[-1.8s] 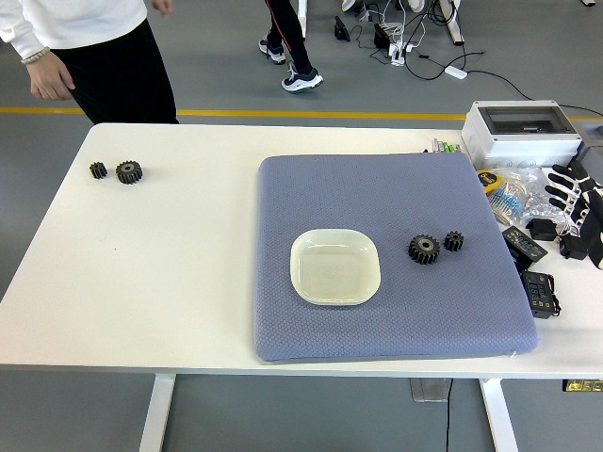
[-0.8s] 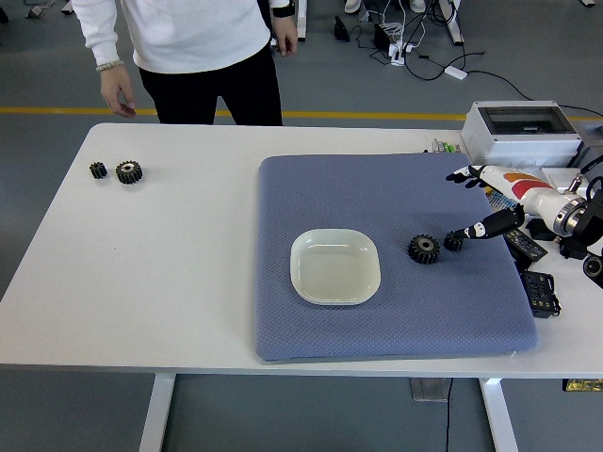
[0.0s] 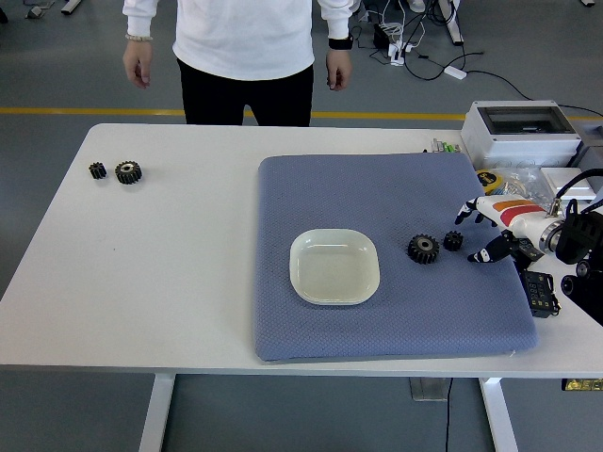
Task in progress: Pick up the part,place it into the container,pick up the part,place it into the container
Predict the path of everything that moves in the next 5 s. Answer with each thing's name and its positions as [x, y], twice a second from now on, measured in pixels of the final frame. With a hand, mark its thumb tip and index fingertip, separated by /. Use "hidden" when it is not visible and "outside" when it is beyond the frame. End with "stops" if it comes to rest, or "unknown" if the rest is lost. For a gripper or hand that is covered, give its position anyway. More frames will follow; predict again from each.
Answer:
small black gear: [453, 241] [453, 241] [454, 241] [455, 241] [455, 240] [454, 240] [456, 235] [455, 218] [398, 223] [370, 245] [352, 269]
white dish: [334, 266] [334, 266] [334, 266] [341, 265] [351, 264] stops
robot hand: [468, 258]/[456, 223] [462, 254]/[448, 226] [459, 249]/[447, 227] [460, 250]/[451, 232] [460, 249]/[452, 232] [458, 248]/[451, 232] [461, 243]/[453, 226] [460, 226]/[452, 208] [403, 230]/[393, 213] [375, 252]/[365, 235] [357, 276]/[348, 260]
human hand on the left: [146, 82]/[144, 89] [146, 89]/[144, 96] [197, 114]/[193, 126] [285, 182]/[277, 204] [300, 240]/[287, 263] [273, 239]/[257, 252] [267, 229]/[253, 240] [243, 172]/[236, 185] [182, 108]/[178, 115] [166, 100]/[163, 106] [163, 104]/[159, 109]
human hand on the right: [332, 87]/[337, 91] [329, 91]/[334, 97] [366, 115]/[373, 122] [410, 149]/[419, 159] [422, 158]/[439, 166] [432, 162]/[470, 164] [429, 164]/[470, 168] [414, 146]/[445, 153] [374, 111]/[390, 116] [356, 99]/[365, 105] [342, 94]/[347, 101]

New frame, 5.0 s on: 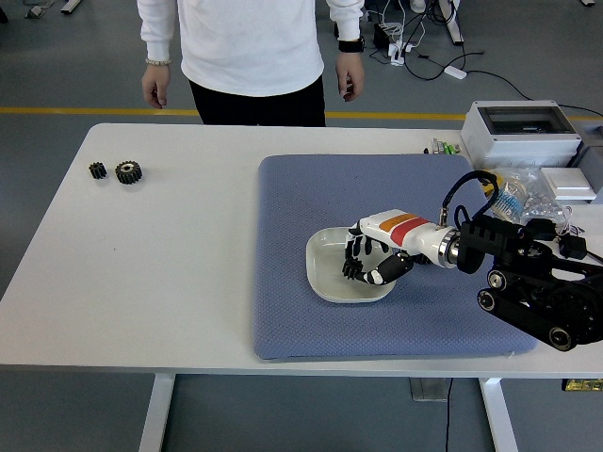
large black gear: [423, 249] [423, 249] [423, 249] [423, 249] [423, 249] [423, 249] [423, 250] [424, 250] [426, 244] [429, 225] [409, 213]
robot hand: [357, 276]/[348, 260] [359, 272]/[351, 248] [393, 254]/[386, 225] [439, 251]/[434, 221] [436, 257]/[425, 215] [429, 264]/[416, 219] [426, 270]/[416, 234] [424, 267]/[420, 236] [425, 260]/[423, 229] [426, 242]/[427, 210] [407, 231]/[406, 198]
human hand on the left: [163, 104]/[159, 109] [166, 103]/[162, 109] [166, 104]/[162, 109] [163, 102]/[160, 108] [162, 102]/[159, 108] [161, 102]/[159, 108] [161, 103]/[159, 109] [158, 101]/[156, 107] [148, 75]/[147, 81] [91, 32]/[93, 39] [19, 17]/[21, 24]
human hand on the right: [342, 94]/[347, 101] [347, 94]/[352, 100] [348, 94]/[353, 101] [346, 94]/[351, 101] [345, 95]/[350, 102] [345, 95]/[350, 102] [345, 95]/[350, 102] [341, 96]/[346, 102] [287, 105]/[295, 111] [178, 104]/[188, 111] [117, 85]/[125, 91]

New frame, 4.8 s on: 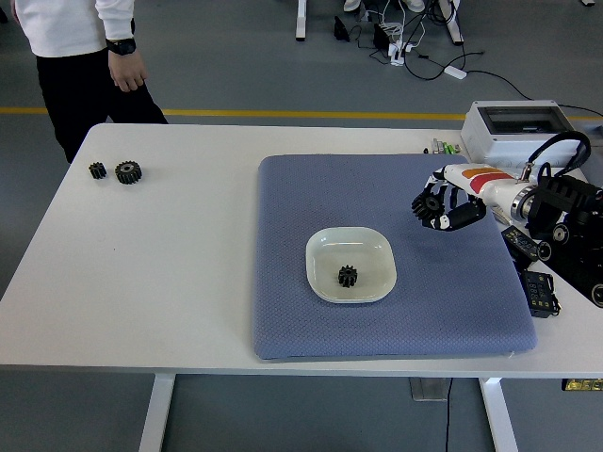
large black gear: [428, 206] [380, 224] [347, 238] [351, 267] [348, 270] [351, 268] stops
robot hand: [424, 223]/[427, 191] [381, 242]/[374, 209] [351, 256]/[337, 223] [357, 285]/[340, 252] [354, 287]/[337, 255] [358, 284]/[341, 253] [361, 286]/[344, 255] [360, 288]/[344, 256] [363, 285]/[345, 250] [381, 260]/[360, 217] [427, 194]/[426, 151]

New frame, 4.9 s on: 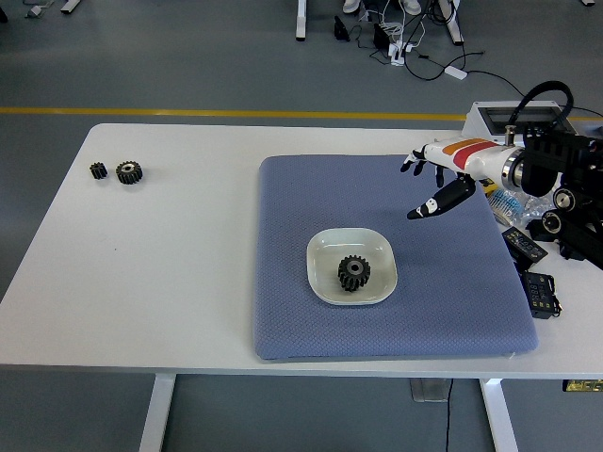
robot hand: [408, 217]/[401, 171] [505, 105]/[524, 68] [561, 114]/[573, 78] [594, 120]/[601, 85] outside outside outside outside outside outside outside

